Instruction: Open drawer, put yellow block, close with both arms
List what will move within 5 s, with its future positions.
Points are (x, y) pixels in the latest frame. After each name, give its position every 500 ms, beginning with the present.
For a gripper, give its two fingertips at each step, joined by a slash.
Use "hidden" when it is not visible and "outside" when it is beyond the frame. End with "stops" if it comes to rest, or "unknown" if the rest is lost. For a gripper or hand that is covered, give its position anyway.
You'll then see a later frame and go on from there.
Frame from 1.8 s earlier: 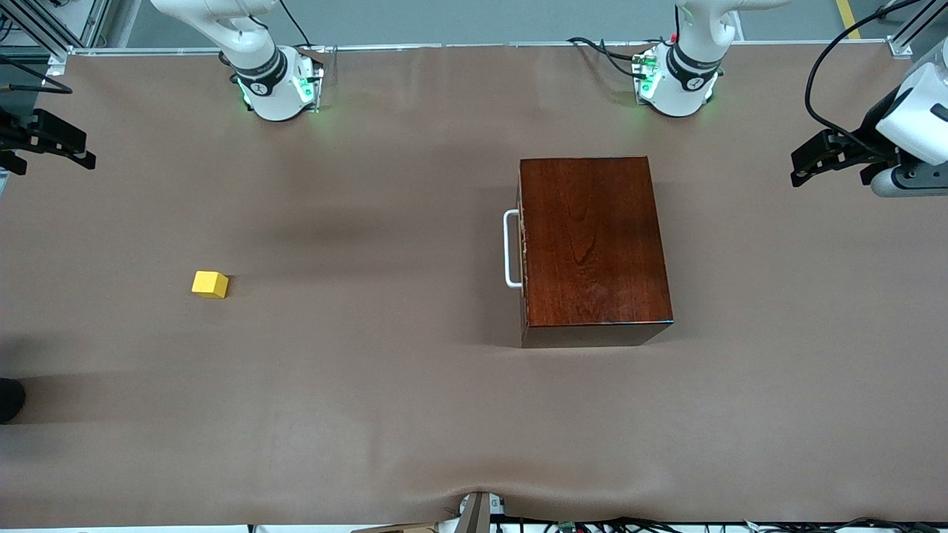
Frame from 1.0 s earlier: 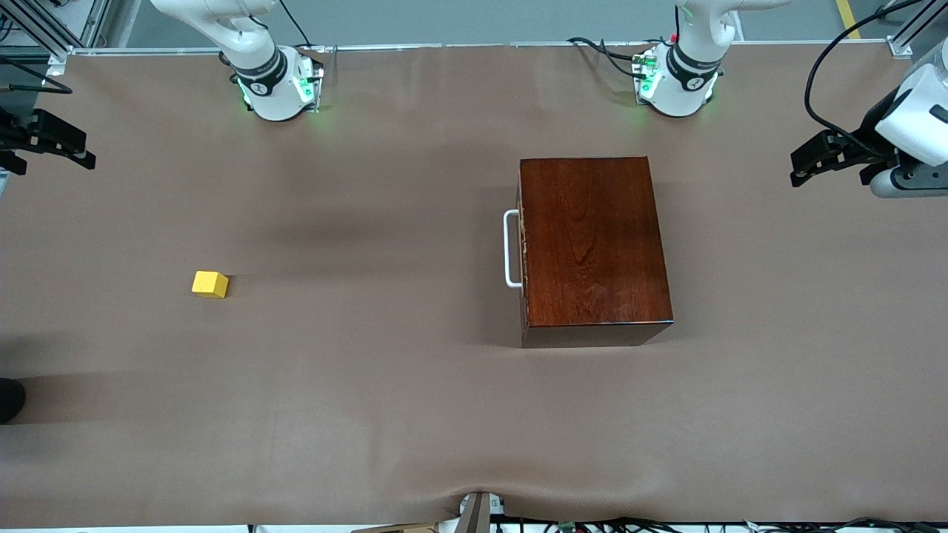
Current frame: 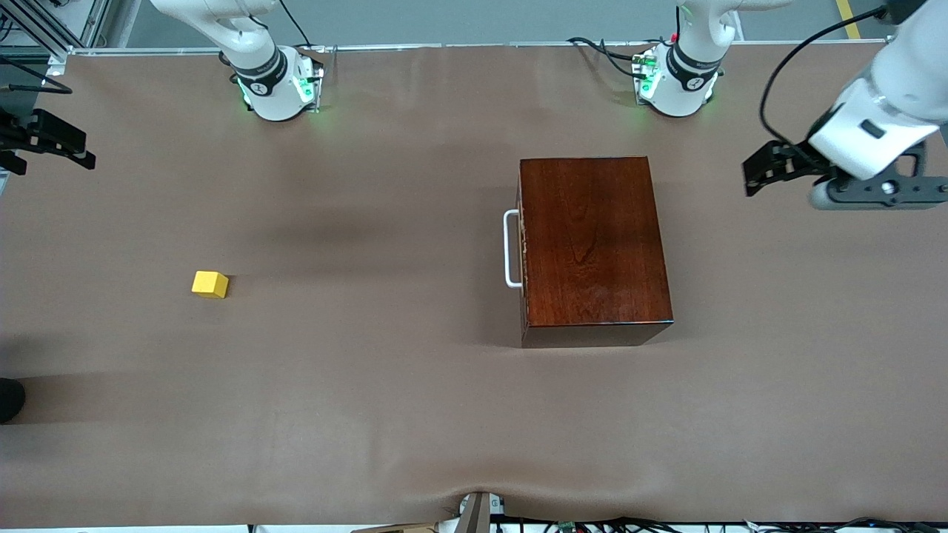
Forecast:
robot's left gripper: (752, 190)/(816, 190) (666, 202)/(727, 205) (580, 211)/(638, 216) (511, 234)/(563, 235) (473, 252)/(519, 248) (467, 258)/(510, 252) (466, 259)/(507, 252) stops

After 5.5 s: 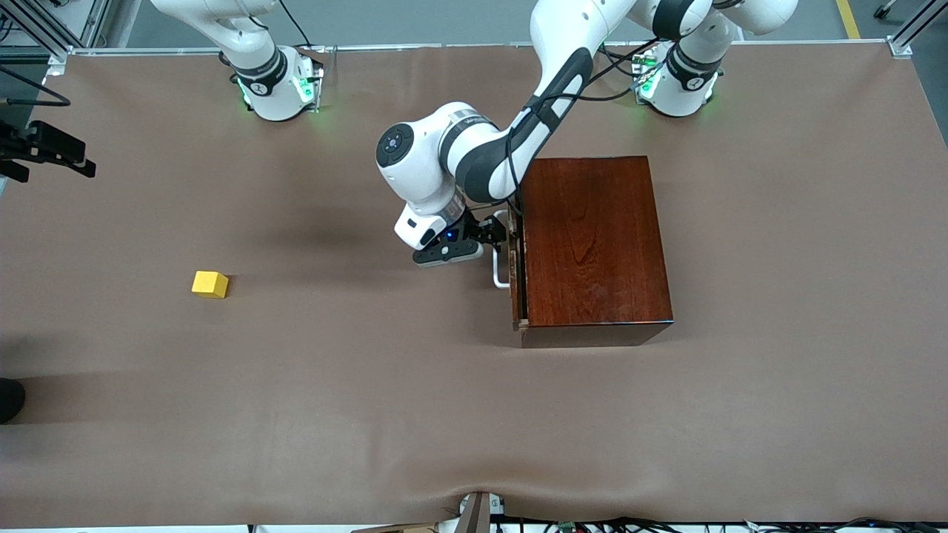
wooden drawer with white handle: (573, 252) (571, 252) (568, 252) (563, 252) (558, 252) (554, 252) (551, 252) (549, 253) stops
robot's left gripper: (457, 256)/(496, 249) (455, 257)/(494, 249) (451, 258)/(491, 249) (448, 259)/(487, 250) (440, 259)/(480, 250) (439, 260)/(479, 251) stops

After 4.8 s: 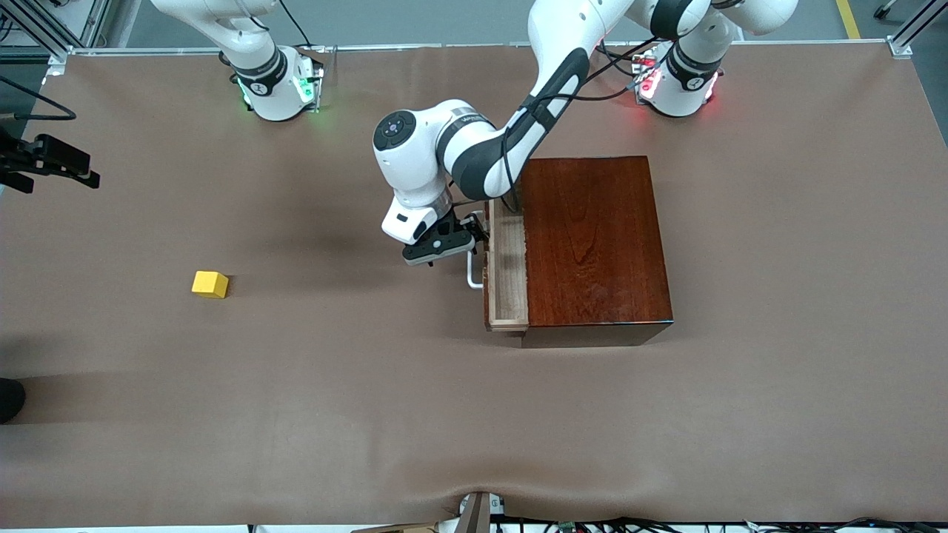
wooden drawer with white handle: (547, 253) (532, 254) (518, 254) (504, 255) stops
robot's left gripper: (432, 262)/(472, 251) (433, 263)/(473, 252) (391, 260)/(432, 251) (389, 264)/(431, 254) (402, 267)/(446, 255) (440, 259)/(490, 243) (581, 252)/(638, 231) (674, 236)/(735, 221) (746, 207)/(809, 194) (786, 207)/(853, 204) (804, 197)/(872, 200)
robot's right gripper: (34, 187)/(95, 182) (34, 187)/(96, 182) (34, 187)/(96, 182) (34, 187)/(96, 182) (34, 187)/(96, 182) (50, 213)/(110, 209) (96, 257)/(149, 253) (120, 275)/(169, 272) (141, 288)/(185, 287) (161, 289)/(202, 288) (164, 288)/(203, 289)

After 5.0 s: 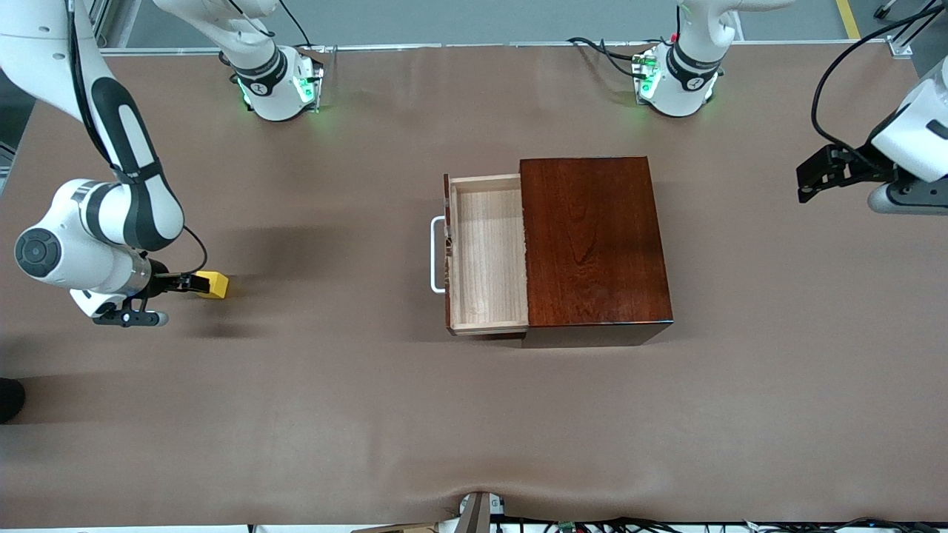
yellow block: (210, 284) (210, 284) (212, 281) (215, 279) (195, 266) (154, 244) (147, 227) (193, 224) (237, 221) (303, 218) (370, 216)
robot's right gripper: (164, 288)/(203, 289) (173, 285)/(211, 287) (191, 284)/(215, 285) (199, 279)/(220, 279) (180, 266)/(203, 267) (131, 243)/(158, 246) (122, 222)/(150, 229) (175, 219)/(201, 230) (221, 212)/(246, 226) (282, 206)/(304, 225) (360, 208)/(376, 230)

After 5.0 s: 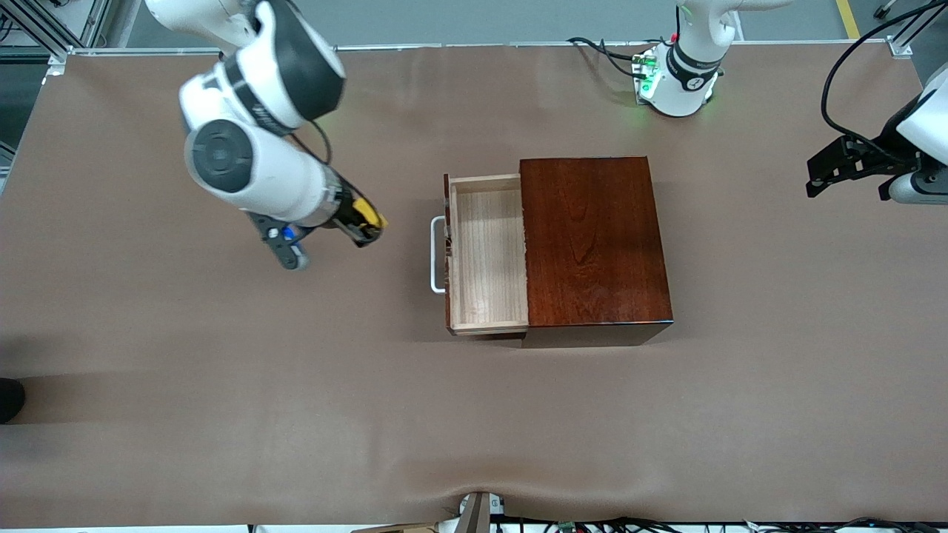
yellow block: (367, 216) (414, 221) (447, 228) (468, 232) (481, 235) (490, 235) stops
robot's left gripper: (812, 192)/(879, 195) (814, 193)/(882, 195) (814, 194)/(882, 196) (812, 195)/(879, 198) (811, 195)/(878, 198) (809, 198)/(876, 200) (809, 198)/(875, 200) (809, 198)/(875, 200) (807, 198)/(874, 200) (801, 197)/(867, 200) (750, 193)/(815, 194)
robot's right gripper: (356, 208)/(373, 230) (409, 214)/(421, 238) (441, 220)/(448, 245) (470, 223)/(474, 248) (479, 230)/(483, 253) (487, 229)/(491, 252) (484, 223)/(491, 258) (479, 215)/(488, 256) (459, 219)/(468, 264) (409, 219)/(429, 264) (366, 222)/(391, 265)

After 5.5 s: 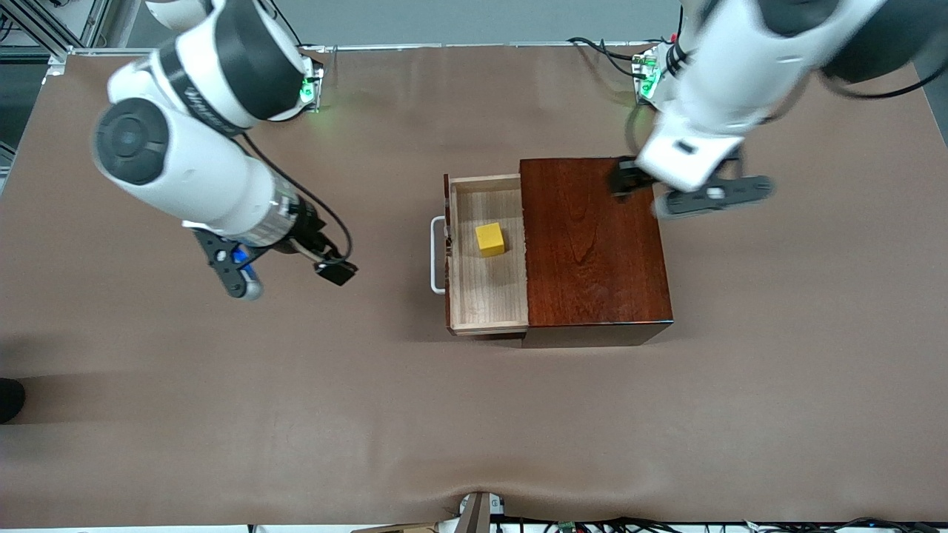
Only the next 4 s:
robot's left gripper: (621, 198)/(678, 188) (510, 228)/(560, 210) (444, 240)/(488, 217) (401, 253)/(439, 229) (388, 252)/(421, 227) (380, 259)/(408, 234) (396, 264)/(423, 237) (400, 266)/(425, 238) (412, 267)/(437, 237)
robot's right gripper: (321, 229)/(351, 271) (273, 228)/(308, 265) (214, 218)/(257, 247) (147, 198)/(200, 218) (110, 190)/(172, 199) (78, 197)/(141, 199) (64, 190)/(126, 189) (63, 177)/(124, 176) (48, 177)/(110, 177)

